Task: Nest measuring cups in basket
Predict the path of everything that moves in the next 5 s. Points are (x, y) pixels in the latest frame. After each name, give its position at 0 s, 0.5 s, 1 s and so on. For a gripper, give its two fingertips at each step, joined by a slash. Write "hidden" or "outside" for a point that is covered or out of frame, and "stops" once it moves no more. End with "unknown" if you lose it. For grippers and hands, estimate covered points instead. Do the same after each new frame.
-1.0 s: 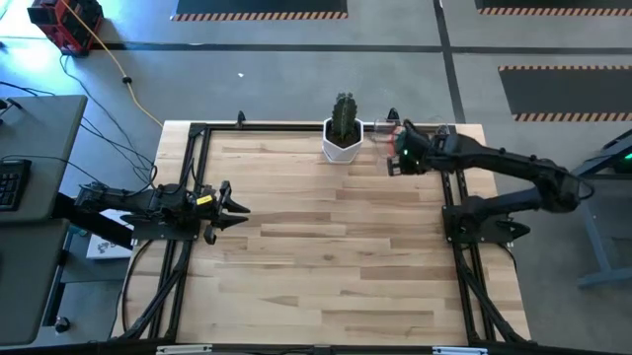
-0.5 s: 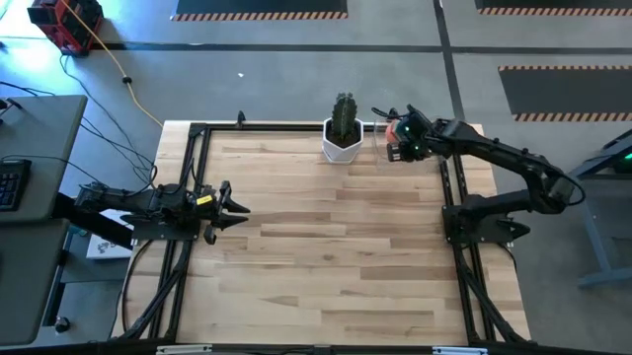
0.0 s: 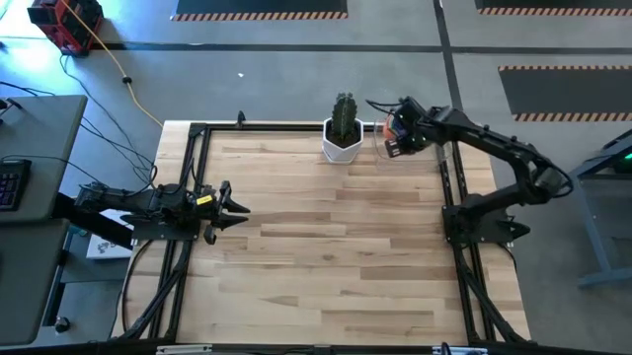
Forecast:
blue measuring cup: (401, 131) (397, 134) (396, 136) (394, 140) stops
robot's right gripper: (402, 147)/(409, 145) (405, 147)/(411, 143) (405, 149)/(411, 145) (401, 152)/(407, 148) (399, 154)/(406, 150) (398, 154)/(407, 149) (398, 155)/(409, 149) (392, 145)/(403, 138) (374, 140)/(385, 134) (386, 160)/(392, 152) (387, 185)/(390, 174)

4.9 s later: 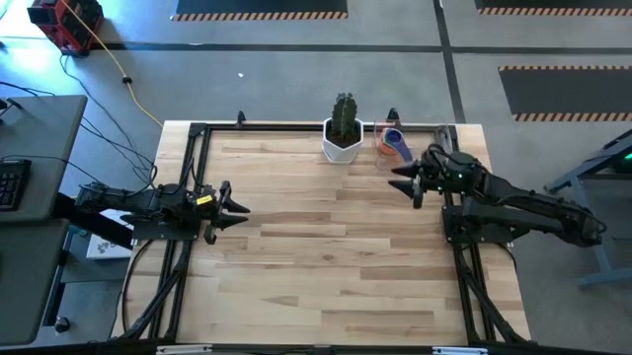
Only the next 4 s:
robot's right gripper: (388, 180)/(391, 170) (386, 200)/(388, 188) (393, 202)/(393, 190) (395, 205)/(395, 193) (393, 211)/(393, 198) stops

